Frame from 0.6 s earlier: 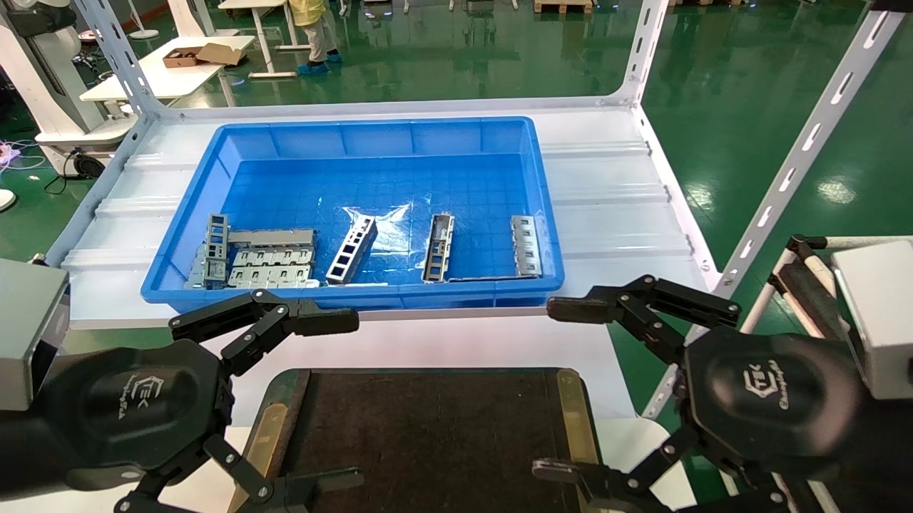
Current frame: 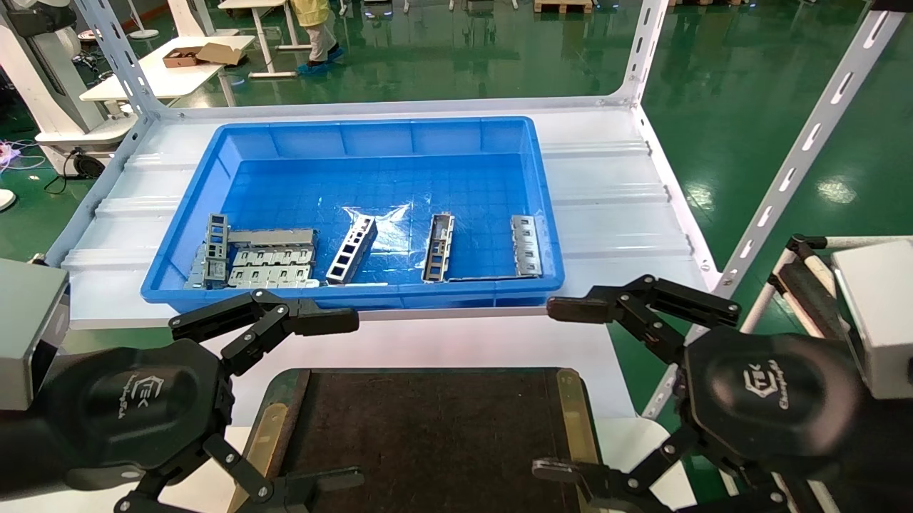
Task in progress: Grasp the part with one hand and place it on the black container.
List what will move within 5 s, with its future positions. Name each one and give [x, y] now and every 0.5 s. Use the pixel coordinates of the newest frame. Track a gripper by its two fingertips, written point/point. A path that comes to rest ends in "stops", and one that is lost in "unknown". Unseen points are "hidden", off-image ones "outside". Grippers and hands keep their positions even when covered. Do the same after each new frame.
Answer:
gray metal bracket: [438, 248] [438, 248] [438, 248] [438, 248] [438, 248] [438, 248] [437, 247] [436, 246] [435, 244] [438, 238] [450, 227]
robot's left gripper: [348, 455]/[346, 331] [348, 454]/[346, 331] [360, 429]/[353, 316] [414, 316]/[388, 250] [453, 240]/[415, 209] [461, 230]/[421, 206] [454, 236]/[414, 214] [449, 242]/[418, 225] [444, 241]/[429, 232] [453, 197]/[440, 190] [464, 210]/[454, 197]
robot's right gripper: [594, 455]/[595, 330] [594, 455]/[595, 330] [594, 455]/[595, 330] [594, 455]/[595, 330] [594, 455]/[595, 330] [594, 455]/[595, 330] [592, 451]/[593, 331] [581, 433]/[583, 343] [570, 403]/[572, 365] [569, 387]/[569, 379] [569, 386]/[569, 380]

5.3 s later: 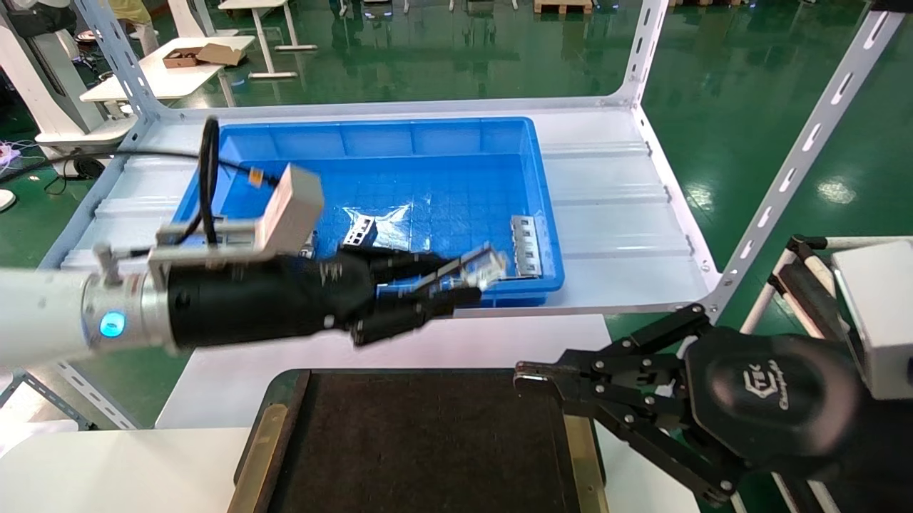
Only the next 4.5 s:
gray metal bracket: [454, 279] [448, 403] [439, 432] [445, 410] [439, 415] [438, 418] [439, 425] [444, 432] stops
robot's left gripper: [463, 279]/[454, 263] [457, 394]/[448, 379] [455, 415]/[443, 408] [455, 400]/[442, 399] [447, 403]/[435, 404] [443, 406]/[430, 408] [445, 411]/[432, 414] [445, 413]/[427, 415] [455, 419]/[422, 411] [426, 439]/[390, 411]
robot's right gripper: [569, 386]/[569, 380] [569, 386]/[569, 380] [569, 386]/[569, 380] [569, 386]/[569, 380] [569, 386]/[569, 380] [569, 386]/[569, 380] [569, 386]/[569, 380] [569, 395]/[570, 372] [575, 420]/[578, 351] [589, 446]/[590, 334]

